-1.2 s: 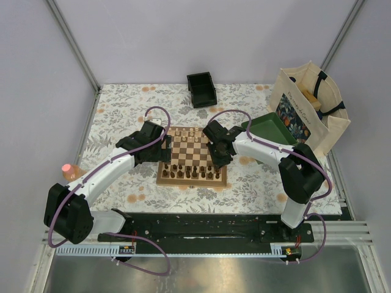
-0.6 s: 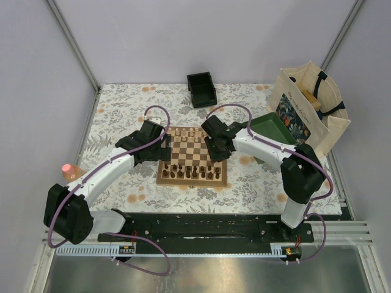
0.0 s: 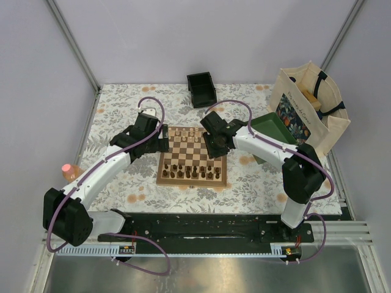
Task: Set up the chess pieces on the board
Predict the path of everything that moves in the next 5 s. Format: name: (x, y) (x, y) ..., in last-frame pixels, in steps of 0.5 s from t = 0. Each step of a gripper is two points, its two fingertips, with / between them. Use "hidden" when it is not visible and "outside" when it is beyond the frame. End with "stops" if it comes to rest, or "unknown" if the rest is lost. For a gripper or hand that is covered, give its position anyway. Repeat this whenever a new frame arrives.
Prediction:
robot's left gripper: (144, 146)/(166, 146) (143, 147)/(165, 146) (144, 148)/(165, 147) (144, 148)/(165, 147) (144, 148)/(165, 147) (141, 147)/(163, 145) (128, 147)/(149, 140) (128, 148)/(148, 139) stops
robot's right gripper: (210, 157)/(215, 156) (207, 156)/(211, 155) (205, 159)/(208, 158) (208, 166)/(210, 165) (207, 164)/(210, 164) (194, 153)/(196, 152) (204, 145)/(208, 144) (194, 147)/(197, 146) (180, 158)/(183, 157) (179, 160)/(182, 159) (180, 163)/(182, 162)

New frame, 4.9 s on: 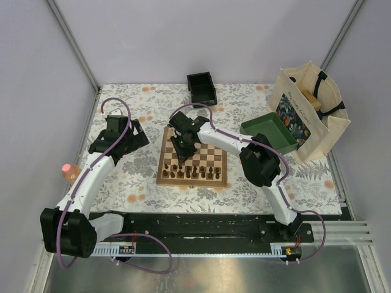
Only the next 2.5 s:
robot's left gripper: (126, 149)/(146, 140) (127, 149)/(146, 140) (127, 149)/(146, 140) (128, 148)/(147, 139) (133, 146)/(151, 137) (134, 144)/(152, 136)
robot's right gripper: (180, 162)/(182, 161) (180, 164)/(182, 163) (182, 158)/(184, 156) (213, 131)/(229, 130) (248, 137)/(268, 139) (261, 133)/(282, 136)

